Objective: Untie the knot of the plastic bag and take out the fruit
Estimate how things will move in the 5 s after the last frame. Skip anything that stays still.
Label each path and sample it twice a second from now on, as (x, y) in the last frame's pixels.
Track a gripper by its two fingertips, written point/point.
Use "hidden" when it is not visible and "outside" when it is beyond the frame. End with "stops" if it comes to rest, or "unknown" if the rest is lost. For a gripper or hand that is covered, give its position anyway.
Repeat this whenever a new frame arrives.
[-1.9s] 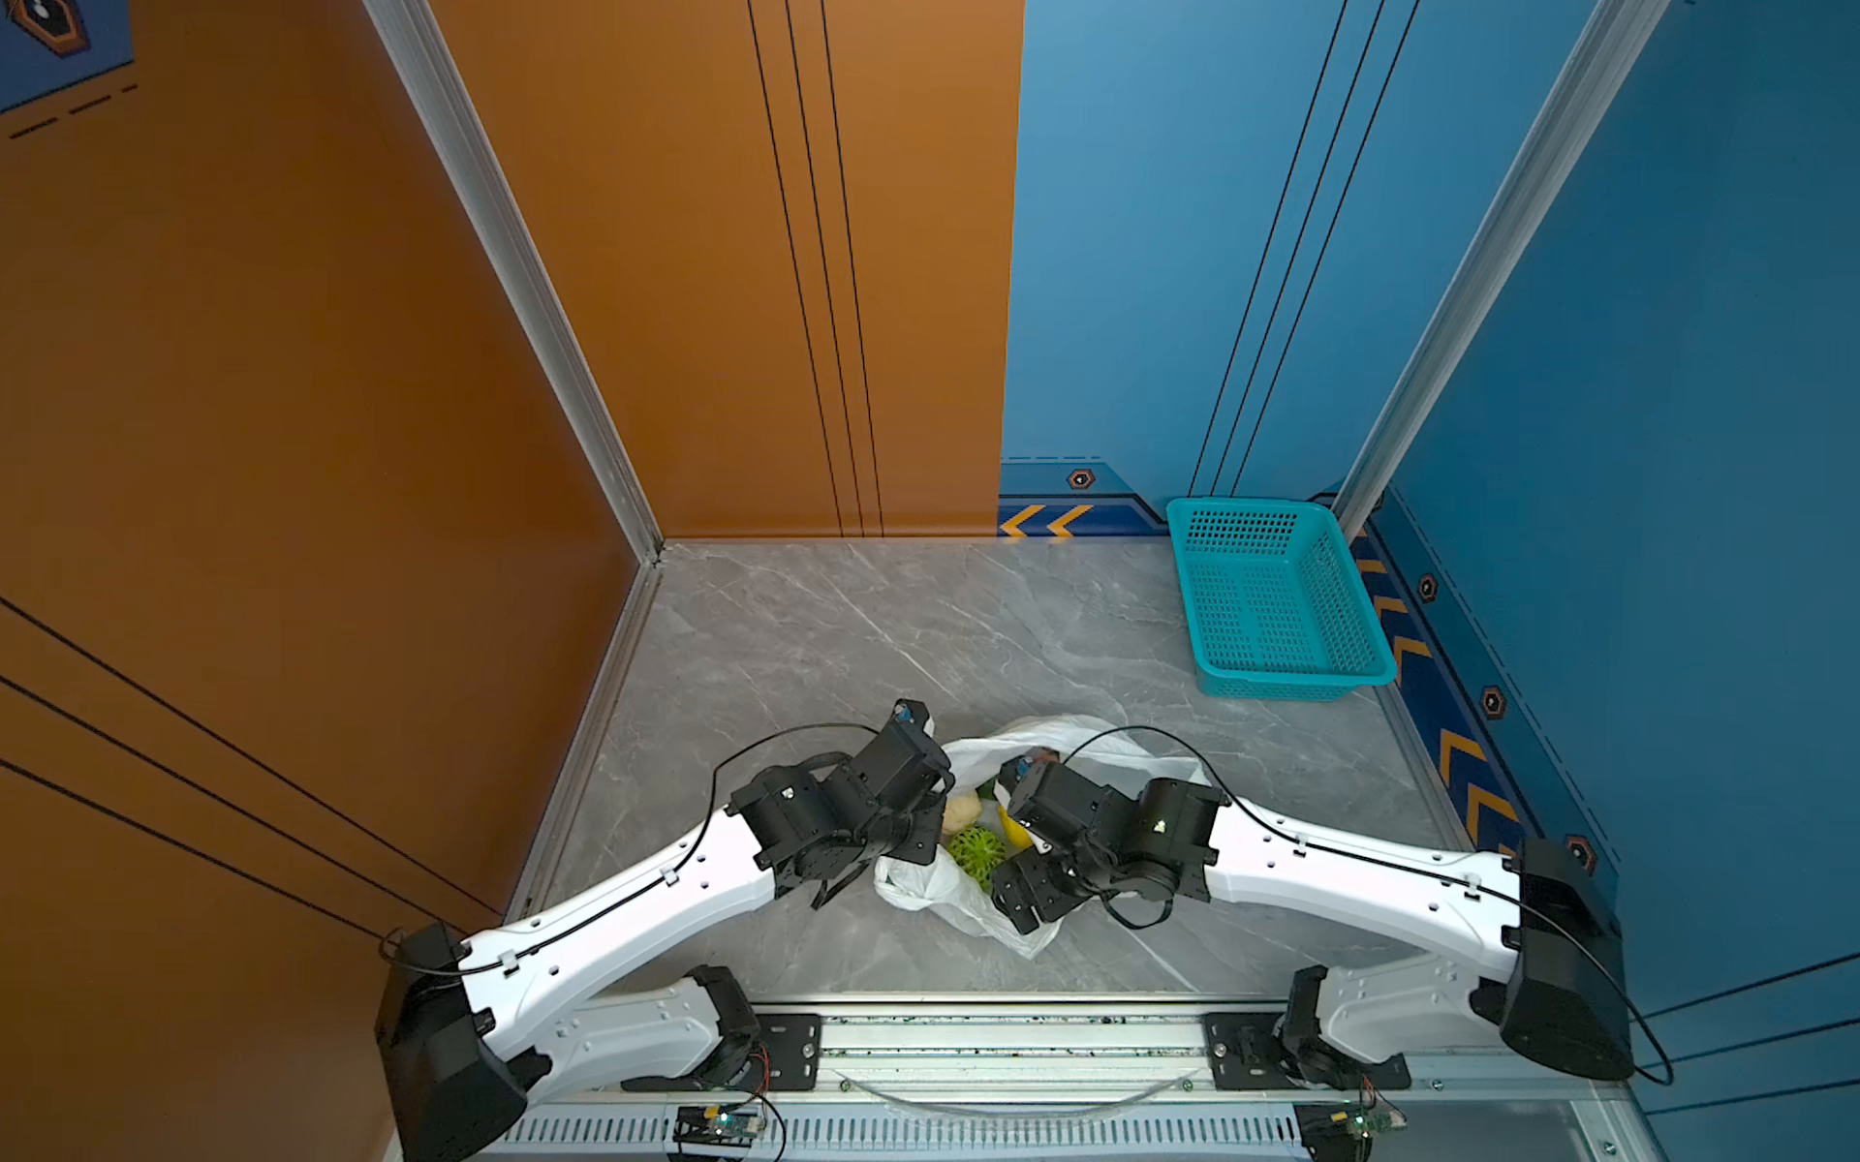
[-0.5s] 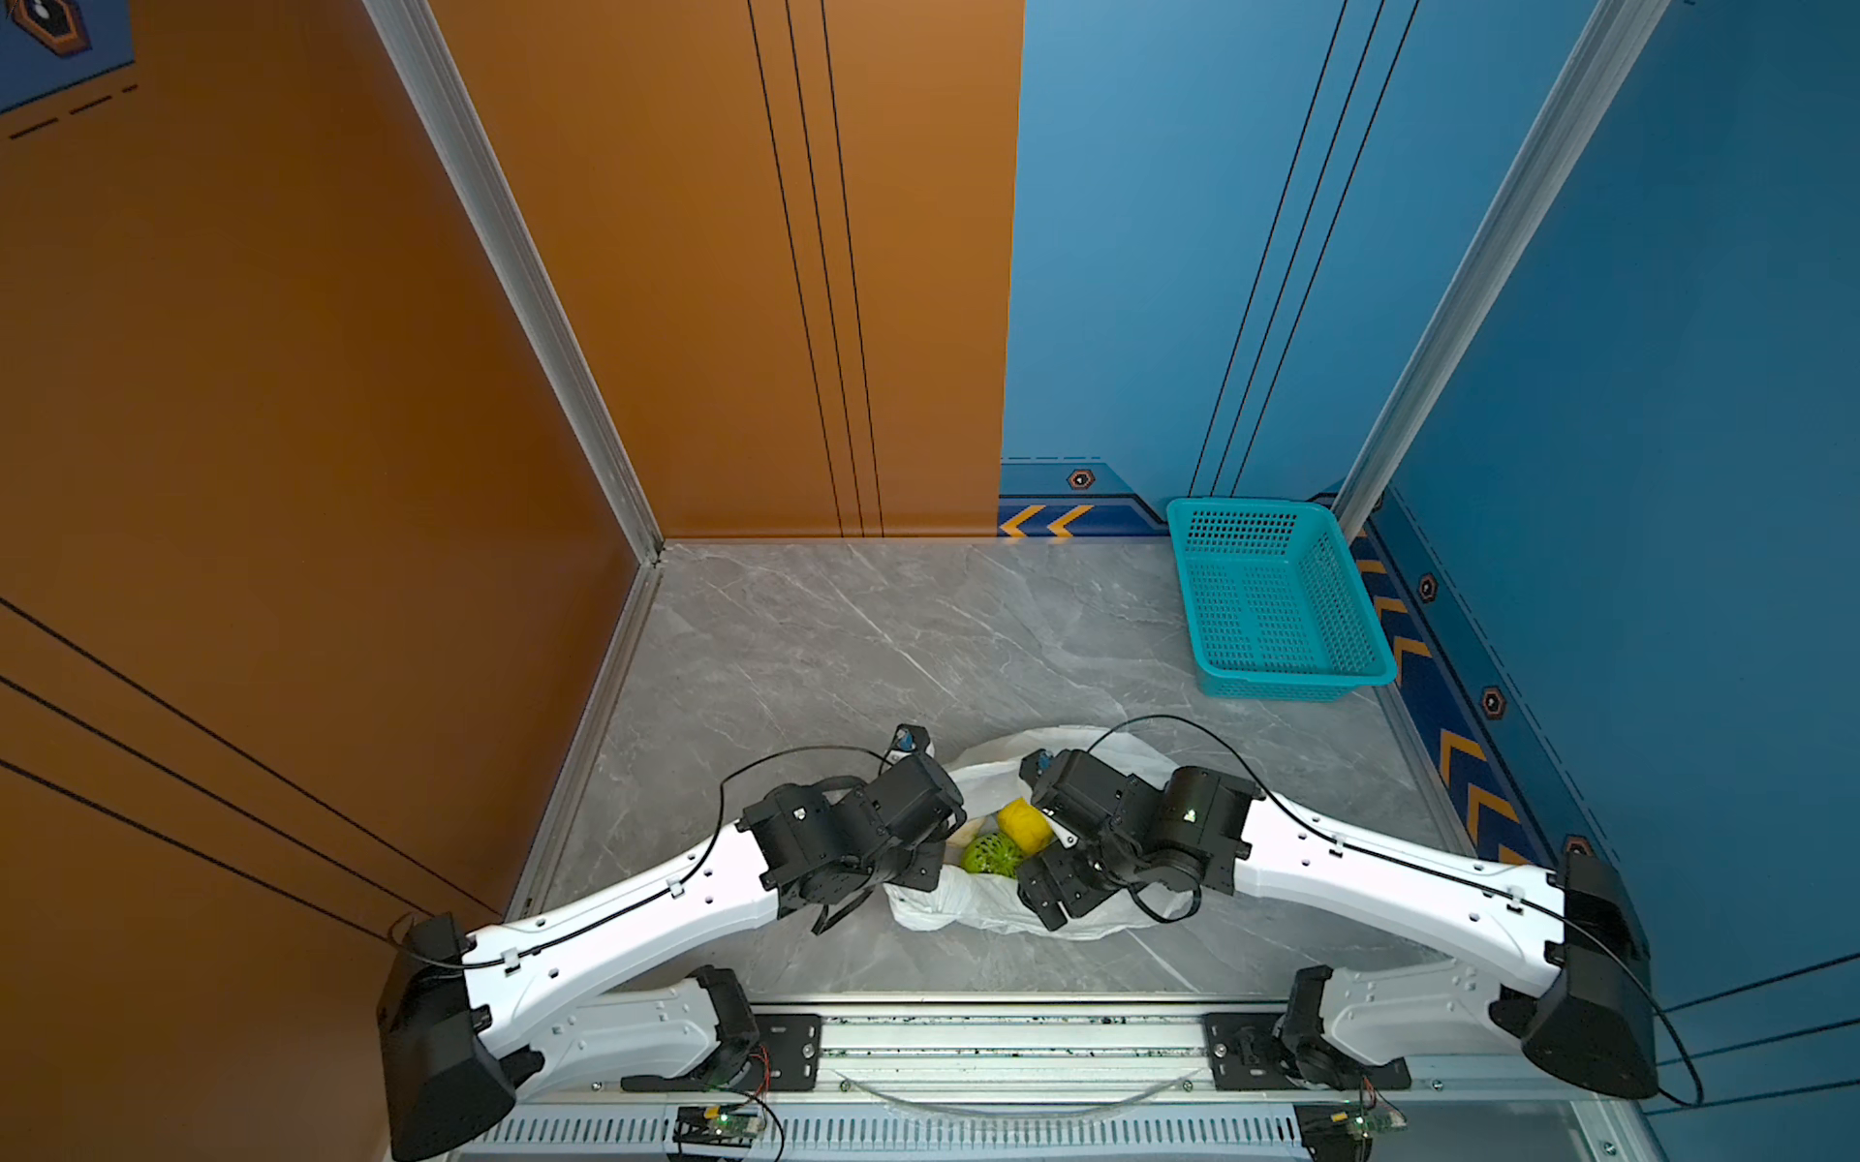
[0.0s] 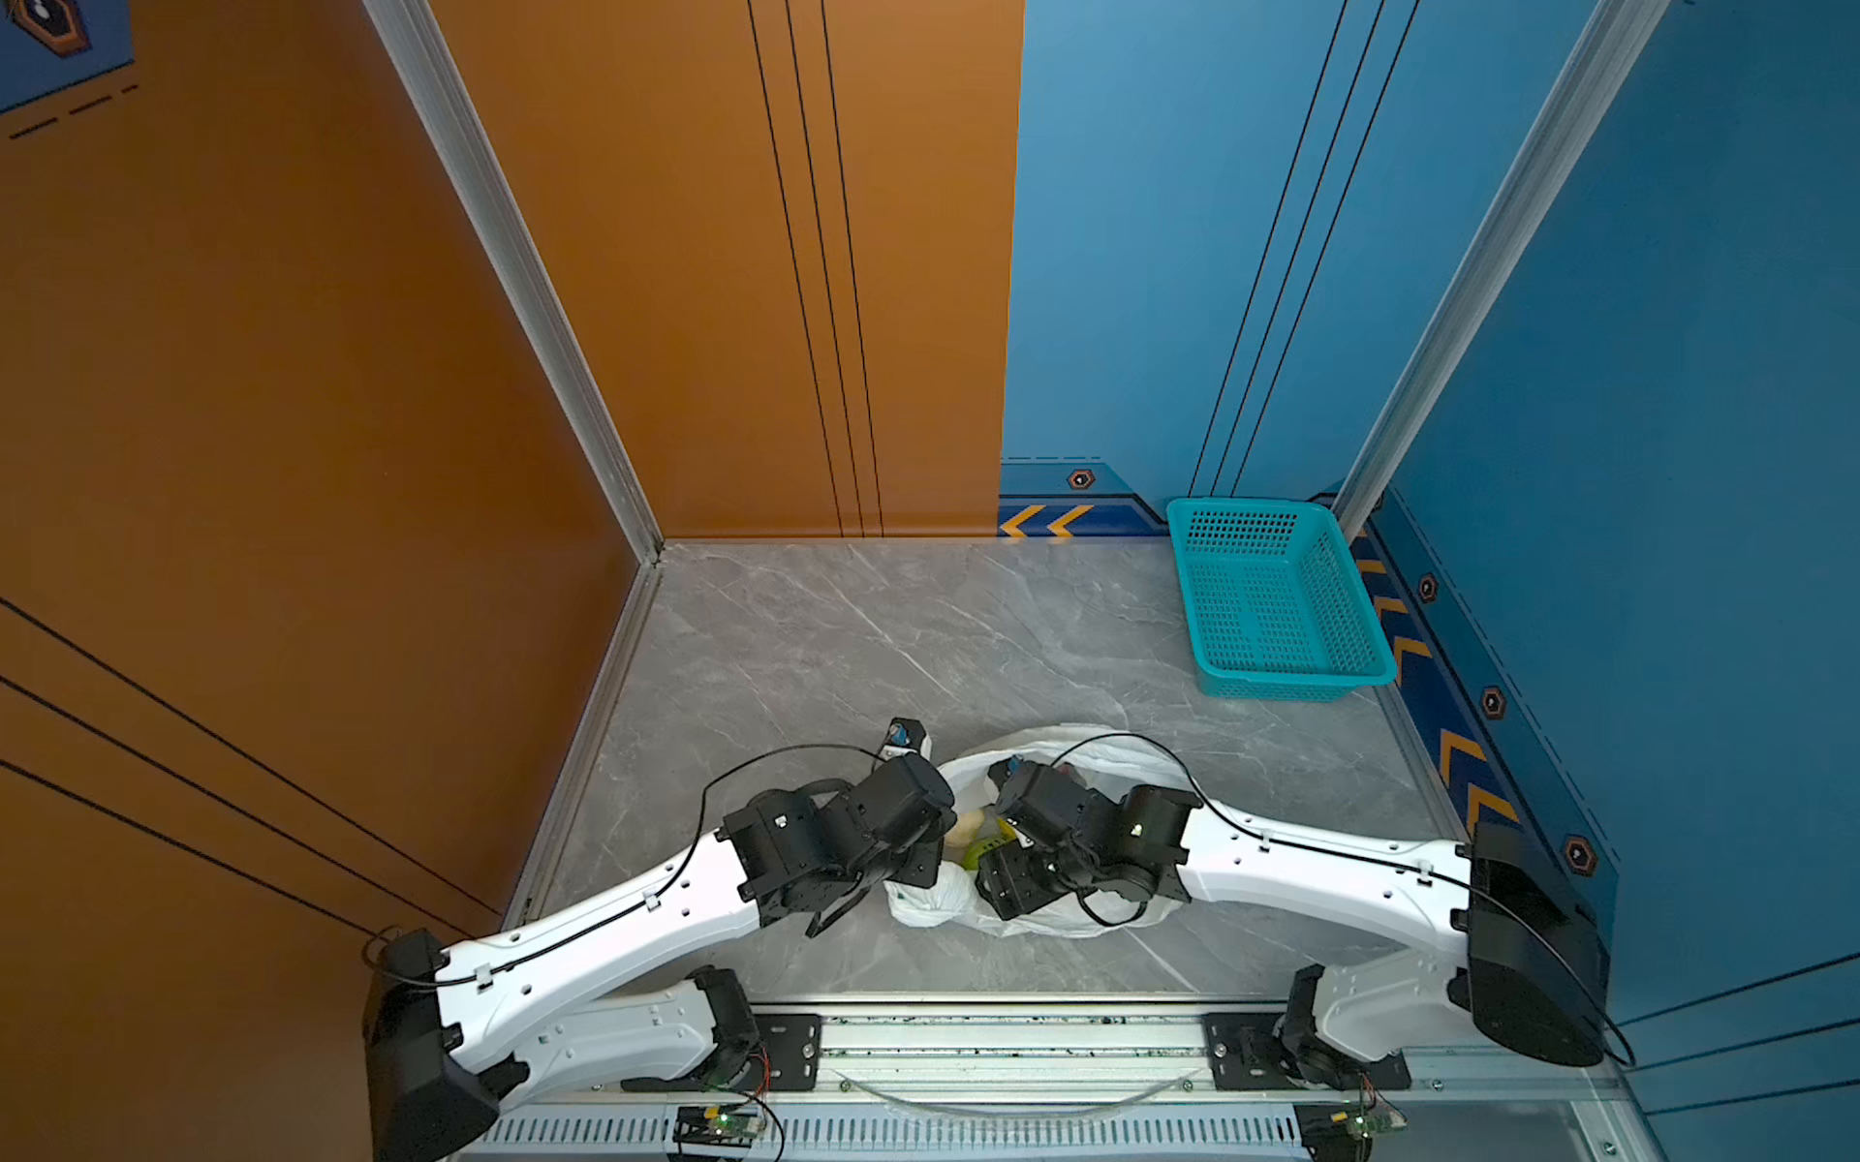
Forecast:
bumpy light green fruit: (991, 854) (988, 854) hidden hidden hidden hidden (1006, 863) (1043, 794) (1107, 705) (1248, 616) (1260, 618)
robot's right gripper: (979, 888)/(1030, 865) (975, 868)/(1028, 849) (968, 865)/(1020, 847) (964, 884)/(1020, 860) (976, 887)/(1020, 868) (977, 857)/(1022, 841) (981, 878)/(1027, 860) (997, 873)/(1044, 855) (1092, 696)/(1137, 703) (1233, 597)/(1275, 620) (1235, 608)/(1273, 628)

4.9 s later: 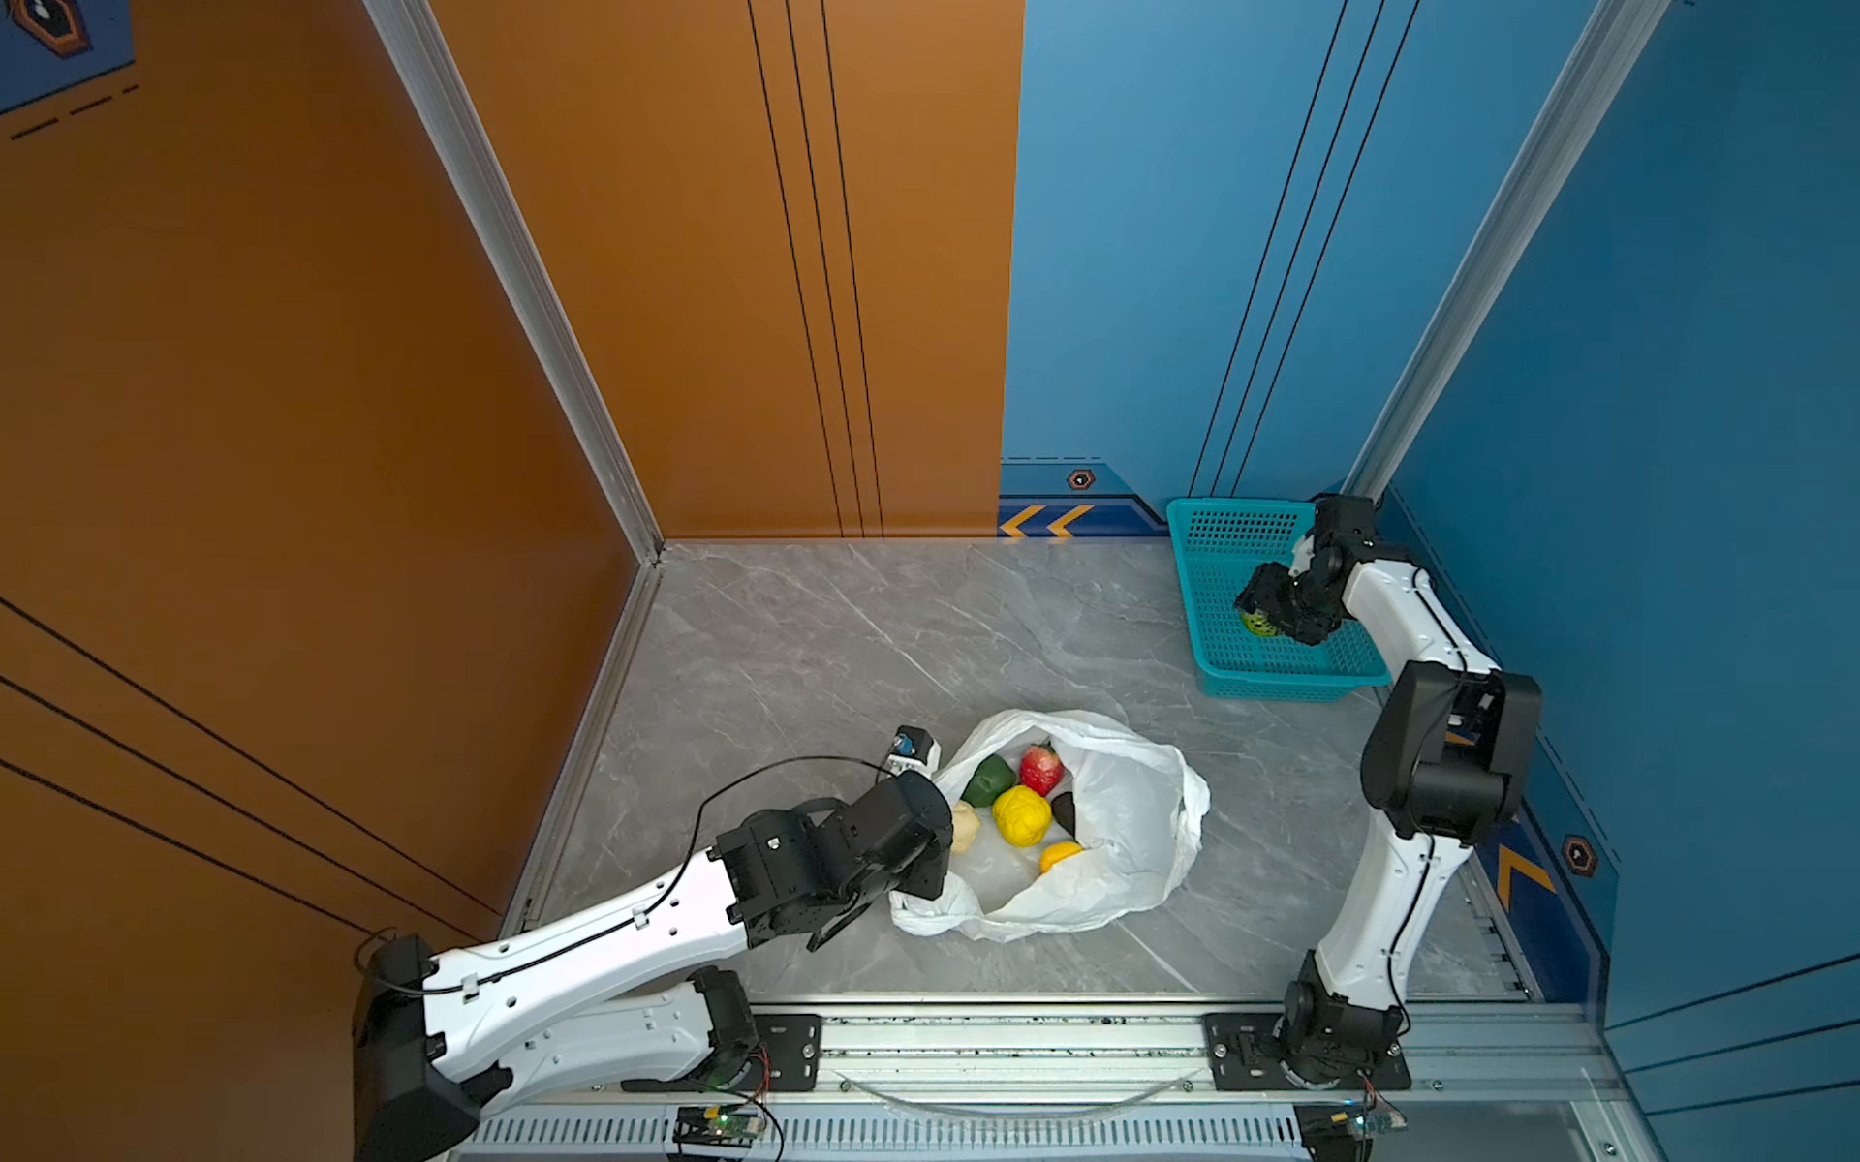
yellow lemon: (1020, 816) (1020, 816) (1020, 816) (1020, 816) (1020, 816) (1020, 816) (1017, 816) (1007, 816) (1001, 821) (1014, 814) (1064, 781)
robot's right gripper: (1239, 603)/(1277, 624) (1226, 611)/(1280, 635) (1190, 588)/(1259, 610) (1084, 675)/(1161, 672) (1013, 846)/(1092, 812) (1005, 869)/(1066, 842) (996, 837)/(1050, 820) (988, 829)/(1042, 812) (999, 823)/(1031, 813) (995, 854)/(1027, 838) (1054, 790)/(1088, 780)

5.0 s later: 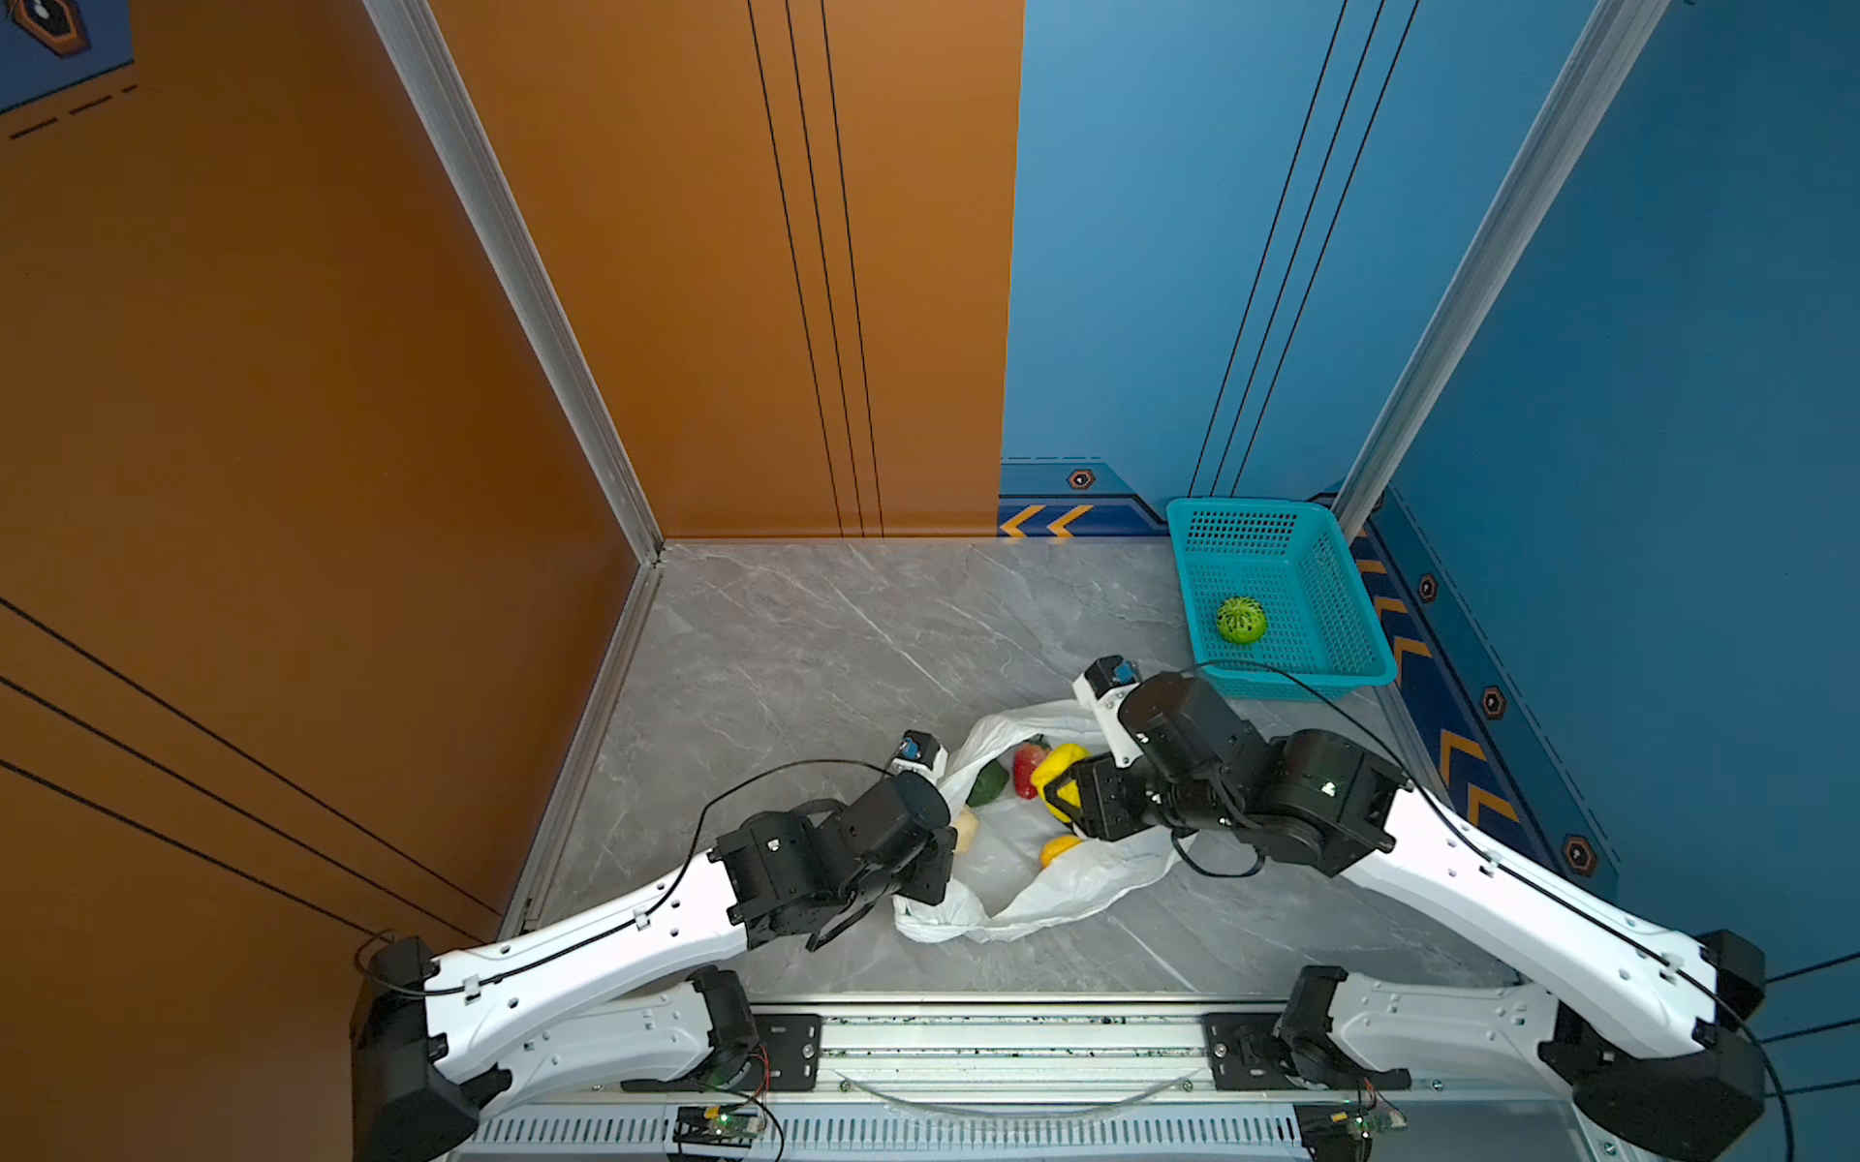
yellow lemon: (1064, 781) (1226, 657) (1247, 629) (1224, 642) (1232, 654) (1232, 654) hidden hidden (1232, 654) stops
red strawberry: (1035, 767) (1035, 767) (1035, 767) (1035, 767) (1035, 767) (1035, 767) (1035, 767) hidden hidden hidden (1067, 816)
robot's right gripper: (1054, 790)/(1088, 780) (1212, 656)/(1246, 667) (1232, 619)/(1261, 634) (1206, 617)/(1254, 640) (1191, 596)/(1256, 618) (1102, 628)/(1175, 631) (1030, 801)/(1102, 773) (1019, 884)/(1079, 853) (995, 863)/(1053, 840) (1037, 899)/(1097, 876) (1054, 939)/(1119, 917)

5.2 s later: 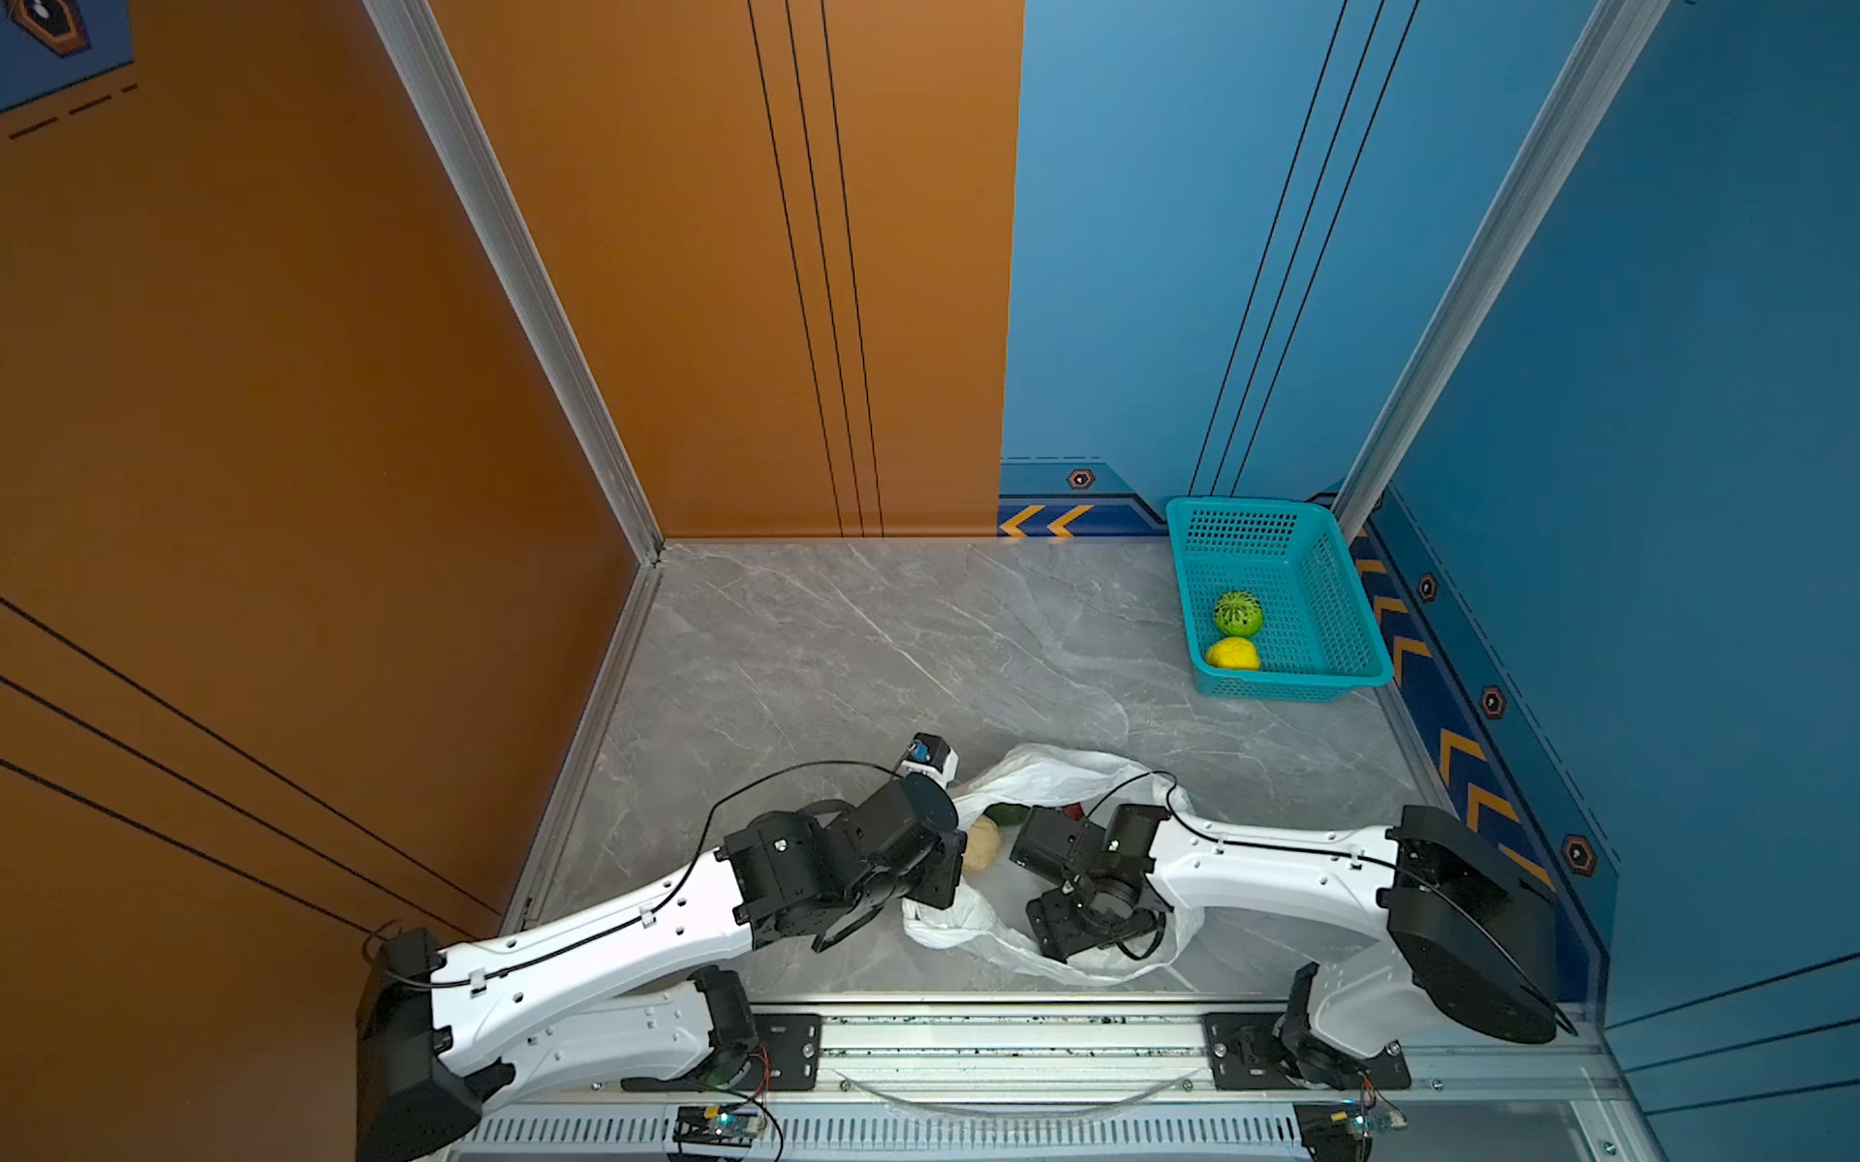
orange-yellow fruit: hidden hidden (1057, 878) (1071, 838) (1147, 742) (1225, 660) (1287, 603) (1299, 634) (1315, 652) (1313, 645) (1305, 631)
robot's right gripper: (1046, 950)/(1108, 929) (1023, 901)/(1064, 888) (1020, 869)/(1062, 859) (1020, 859)/(1061, 843) (1131, 706)/(1171, 713) (1251, 609)/(1287, 630) (1268, 586)/(1300, 606) (1261, 602)/(1306, 625) (1234, 589)/(1285, 609) (1133, 655)/(1194, 654) (1048, 815)/(1108, 789)

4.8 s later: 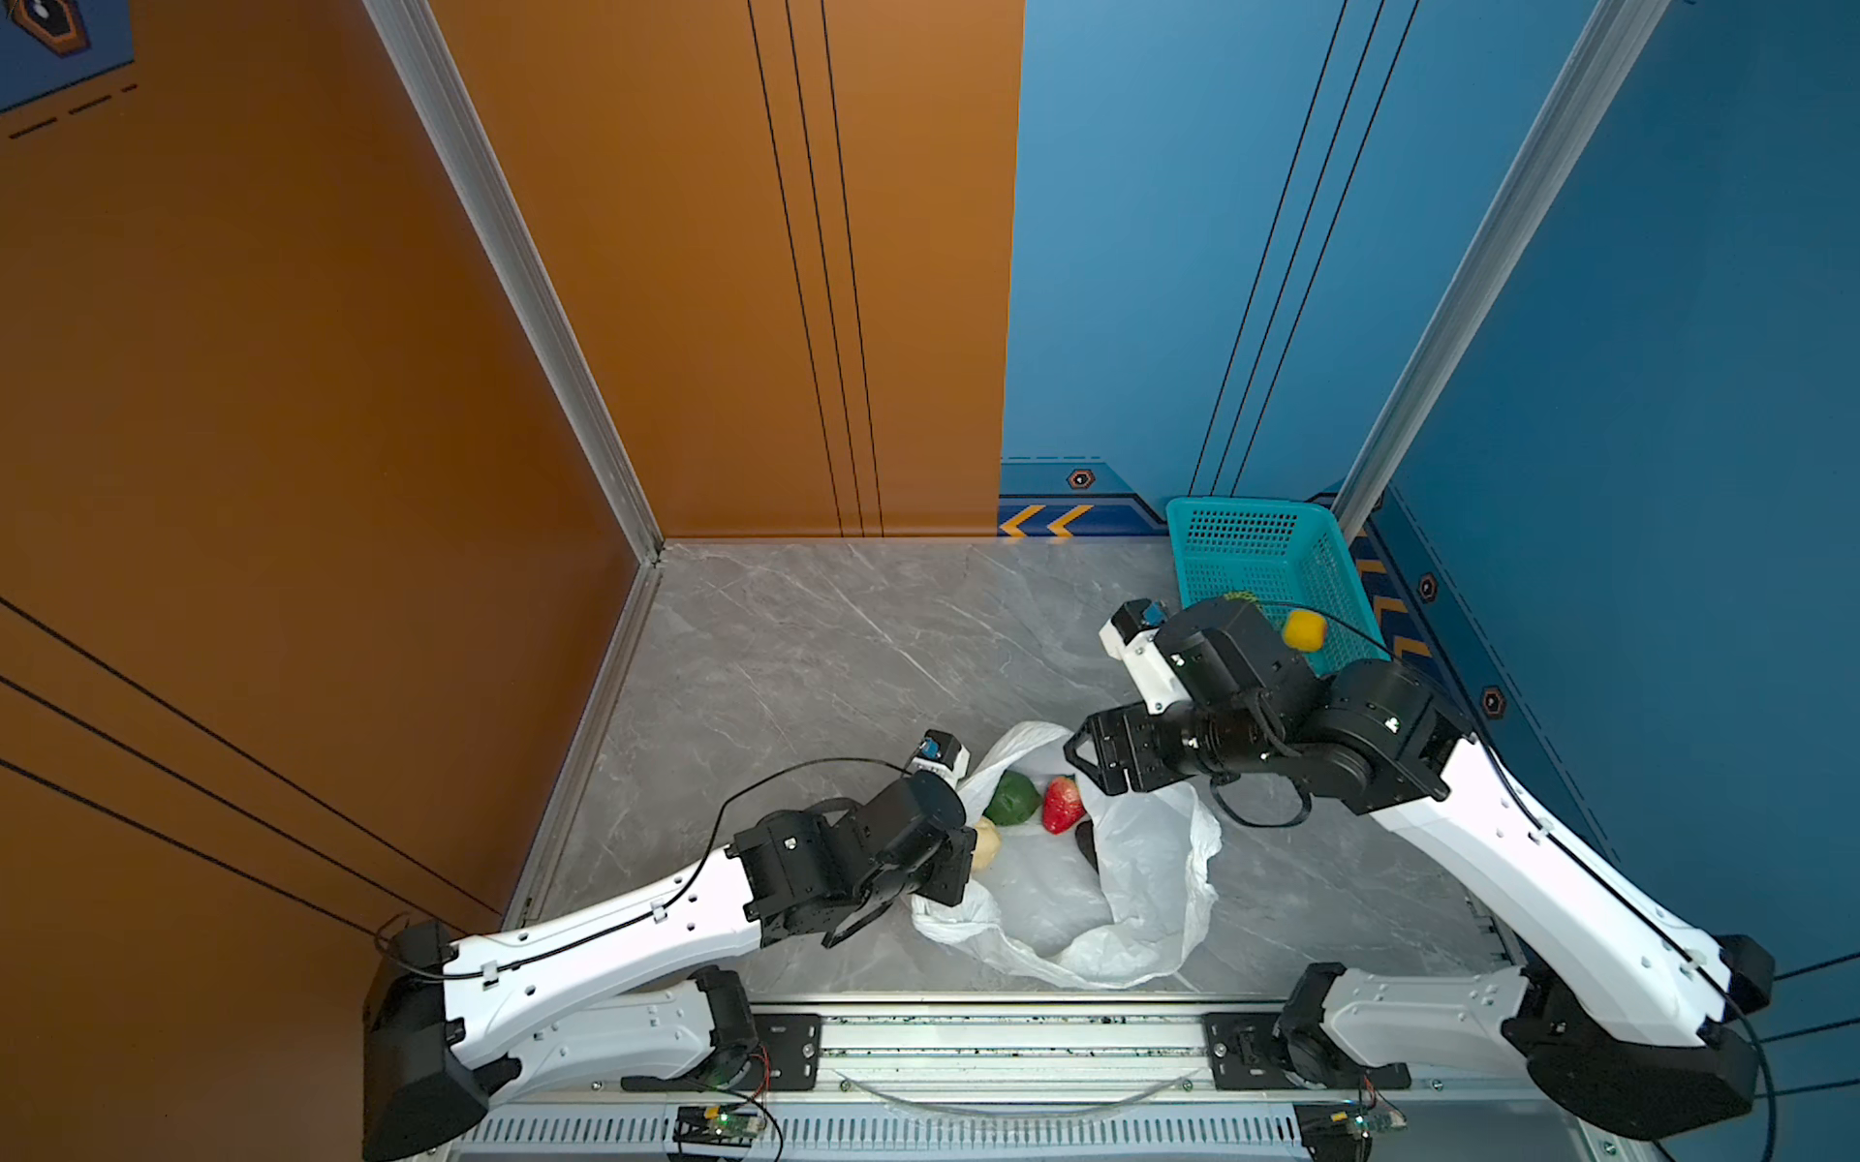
black avocado: (1093, 842) hidden hidden hidden hidden hidden (1118, 891) (1124, 898) (1119, 898) hidden hidden
robot's left gripper: (972, 840)/(972, 840) (973, 839)/(974, 839) (973, 836)/(973, 836) (976, 827)/(977, 827) (1007, 861)/(1007, 861) (1012, 865)/(1012, 865) (1013, 866)/(1013, 866) (1014, 867)/(1014, 867) (1014, 867)/(1014, 867) (1013, 867)/(1013, 867) (1008, 852)/(1008, 852)
robot's right gripper: (1067, 754)/(1127, 737) (1042, 892)/(1098, 858) (1011, 892)/(1065, 859) (1040, 845)/(1099, 826) (1072, 837)/(1140, 818) (1076, 848)/(1144, 832) (1065, 865)/(1123, 853) (1062, 878)/(1131, 854) (1084, 893)/(1134, 873) (1086, 884)/(1122, 871) (1050, 871)/(1087, 856)

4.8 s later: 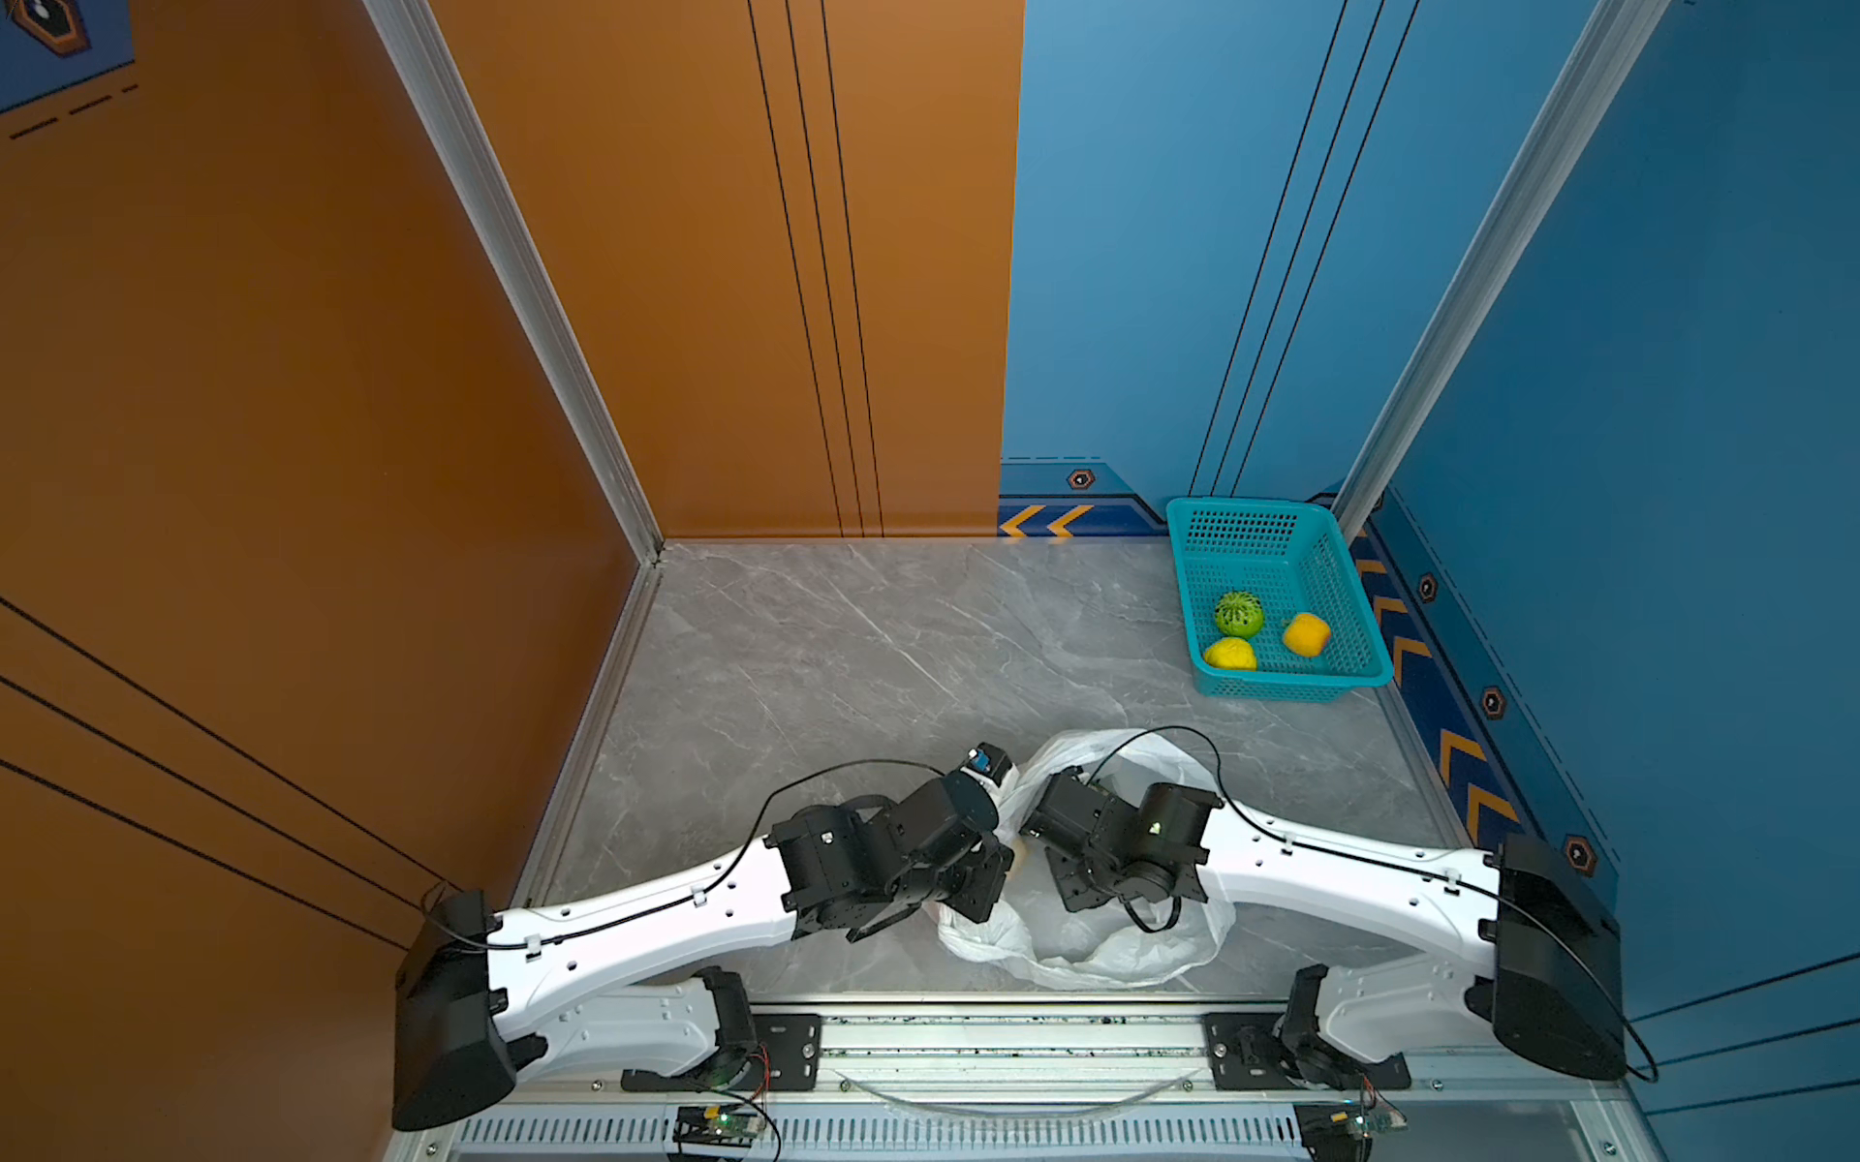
black avocado: hidden hidden (1155, 727) (1231, 631) (1263, 622) (1295, 649) (1305, 657) hidden (1305, 657) stops
robot's right gripper: (1060, 876)/(1096, 862) (1053, 849)/(1091, 835) (1132, 724)/(1170, 725) (1223, 608)/(1258, 620) (1249, 612)/(1283, 623) (1246, 614)/(1309, 632) (1211, 598)/(1286, 619) (1127, 686)/(1204, 688) (1053, 829)/(1128, 806) (1045, 891)/(1113, 864) (1061, 868)/(1121, 863)

